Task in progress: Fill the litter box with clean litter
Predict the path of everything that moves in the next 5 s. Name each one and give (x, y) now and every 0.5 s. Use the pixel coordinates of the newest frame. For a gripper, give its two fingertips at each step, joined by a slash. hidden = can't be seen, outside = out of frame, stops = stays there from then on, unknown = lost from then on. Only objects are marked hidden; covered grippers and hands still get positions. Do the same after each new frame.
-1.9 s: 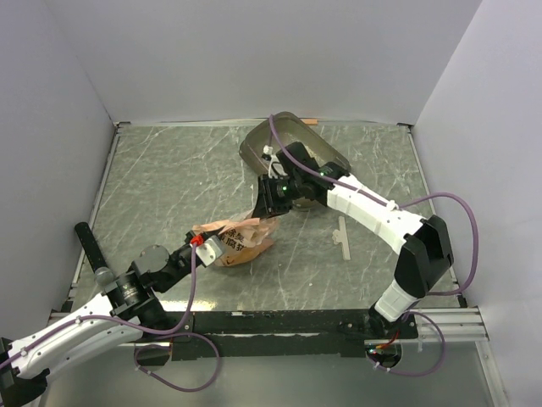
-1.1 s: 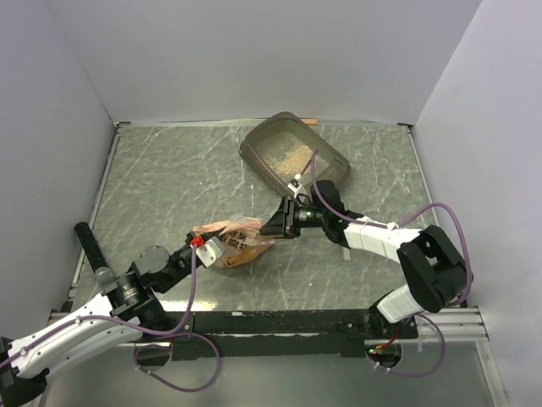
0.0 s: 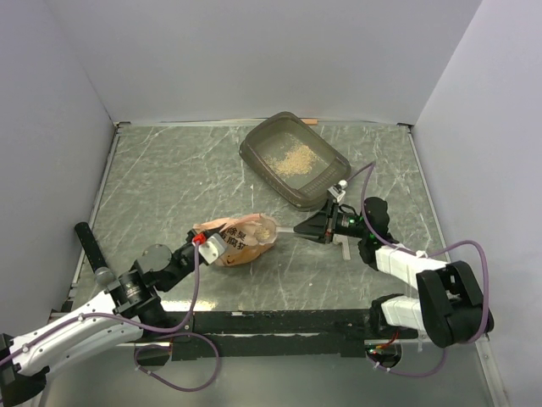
clear plastic scoop: (274, 231) (280, 233) (286, 235) (286, 229) (286, 216) (290, 184) (297, 160) (315, 158) (325, 157) (317, 159) (338, 166)
robot's left gripper: (228, 226)/(228, 226) (231, 226)/(231, 226) (231, 225)/(231, 225) (225, 219)/(225, 219) (220, 217)/(220, 217) (220, 217)/(220, 217) (220, 217)/(220, 217) (221, 217)/(221, 217) (222, 217)/(222, 217) (220, 217)/(220, 217) (216, 217)/(216, 217)
robot's right gripper: (294, 228)/(294, 231) (305, 234)/(305, 236) (313, 237)/(313, 239) (315, 236)/(314, 238) (316, 221)/(315, 224) (317, 190)/(316, 194) (319, 165)/(319, 169) (331, 159)/(333, 163) (329, 152)/(334, 154) (313, 158)/(319, 157) (343, 172)/(350, 172)

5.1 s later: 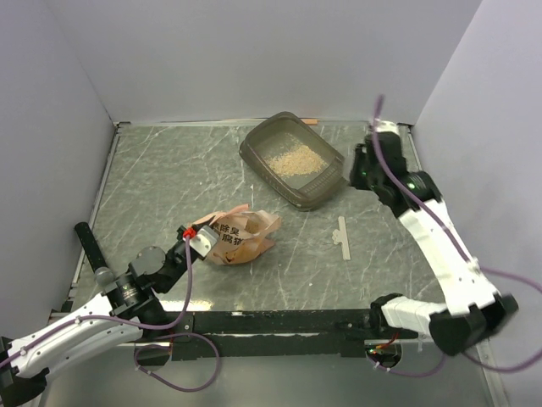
orange cat litter bag: (240, 236) (240, 236) (240, 236) (239, 236) (238, 236) (239, 236) (238, 241) (236, 244) (233, 244) (233, 243) (261, 232)
clear plastic scoop: (348, 168) (368, 195) (368, 198) (369, 198) (369, 198) hidden (369, 198) stops
robot's left gripper: (216, 217)/(216, 217) (218, 218)/(218, 218) (218, 218)/(218, 218) (219, 218)/(219, 218) (220, 218)/(220, 218) (217, 217)/(217, 217) (208, 221)/(208, 221) (203, 227)/(203, 227) (203, 226)/(203, 226) (204, 224)/(204, 224) (237, 202)/(237, 202)
robot's right gripper: (352, 174)/(359, 175) (376, 201)/(382, 204) (370, 196)/(375, 199) (361, 204)/(366, 207) (353, 207)/(366, 214) (320, 182)/(337, 182) (282, 212)/(289, 204) (275, 235)/(274, 224) (266, 242)/(265, 231) (262, 231)/(262, 231) (293, 213)/(293, 213)

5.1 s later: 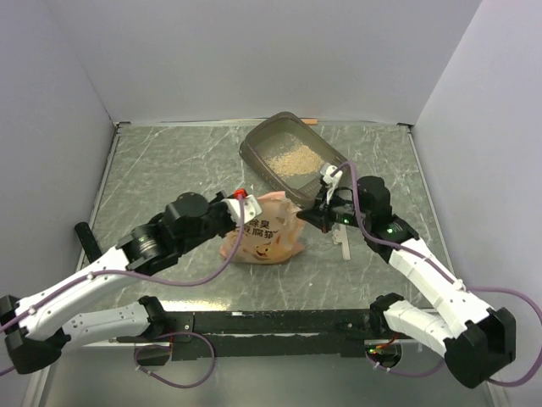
orange cat litter bag: (264, 231) (264, 231) (263, 231) (263, 231) (265, 231) (265, 230) (261, 234) (259, 242) (260, 252) (262, 262) (262, 263)
robot's left gripper: (243, 202)/(243, 202) (231, 194)/(242, 208) (202, 200)/(219, 215) (217, 210)/(225, 224) (228, 209)/(233, 222) (240, 215)/(240, 215) (234, 220)/(234, 220) (230, 237)/(230, 237) (226, 255)/(226, 255) (220, 267)/(220, 267) (217, 266)/(217, 266)
robot's right gripper: (296, 214)/(296, 214) (309, 225)/(309, 225) (309, 227)/(309, 227) (308, 229)/(308, 229) (305, 229)/(305, 229) (306, 230)/(306, 230) (305, 239)/(305, 239) (304, 256)/(304, 256) (308, 270)/(308, 270) (311, 282)/(311, 282) (317, 262)/(324, 262)

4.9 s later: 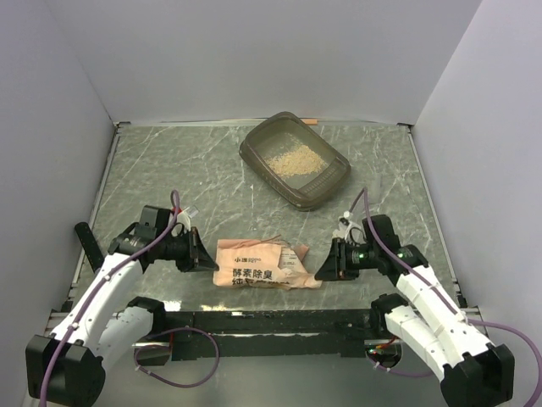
orange cat litter bag: (263, 264) (261, 262) (260, 261) (260, 261) (260, 261) (262, 257) (266, 242) (269, 243) (269, 249) (270, 247) (271, 244)
robot's left gripper: (217, 268)/(217, 268) (217, 263)/(217, 263) (217, 262)/(217, 262) (217, 262)/(217, 262) (217, 263)/(217, 263) (219, 263)/(219, 263) (217, 219)/(217, 219) (253, 238)/(255, 242) (253, 230)/(257, 238) (253, 229)/(257, 236) (231, 217)/(239, 224)
robot's right gripper: (315, 276)/(320, 277) (296, 268)/(302, 259) (272, 291)/(277, 272) (261, 291)/(265, 272) (263, 290)/(265, 273) (265, 279)/(265, 279) (276, 248)/(276, 248) (275, 252)/(275, 252) (274, 260)/(274, 260) (277, 255)/(281, 241) (307, 217)/(325, 201)

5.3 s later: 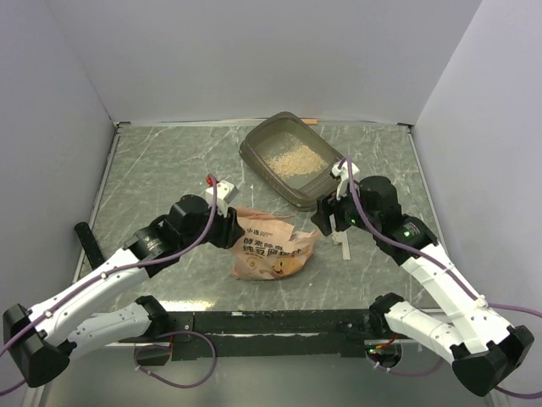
orange cat litter bag: (272, 244) (271, 251) (271, 254) (270, 256) (270, 257) (270, 257) (271, 258) (271, 259) (267, 257) stops
robot's left gripper: (235, 227)/(243, 231) (234, 236)/(242, 239) (236, 244)/(243, 246) (237, 245)/(243, 247) (237, 242)/(244, 246) (250, 240)/(256, 254) (259, 243)/(263, 259) (263, 255)/(263, 255) (249, 250)/(249, 250) stops
robot's right gripper: (311, 218)/(329, 206) (294, 229)/(307, 216) (278, 250)/(283, 228) (279, 266)/(280, 244) (280, 256)/(280, 256) (280, 256)/(280, 256) (280, 257)/(280, 257) (282, 258)/(282, 256) (294, 231)/(304, 214) (307, 215)/(320, 207) (303, 223)/(315, 213)

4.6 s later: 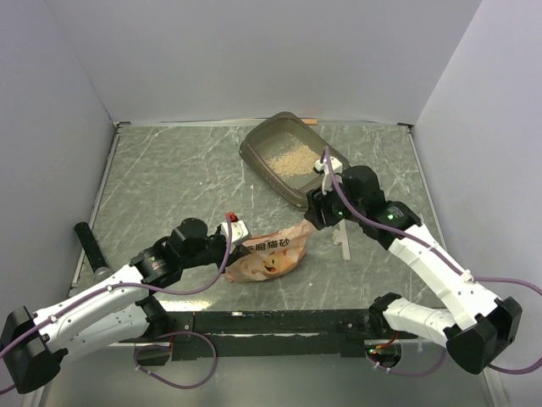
robot's right gripper: (305, 215)/(318, 207) (302, 224)/(313, 215) (299, 228)/(311, 219) (306, 227)/(319, 221) (291, 248)/(300, 232) (294, 251)/(299, 232) (287, 247)/(291, 228) (286, 247)/(289, 228) (284, 245)/(286, 226) (285, 249)/(285, 248) (291, 255)/(291, 255)

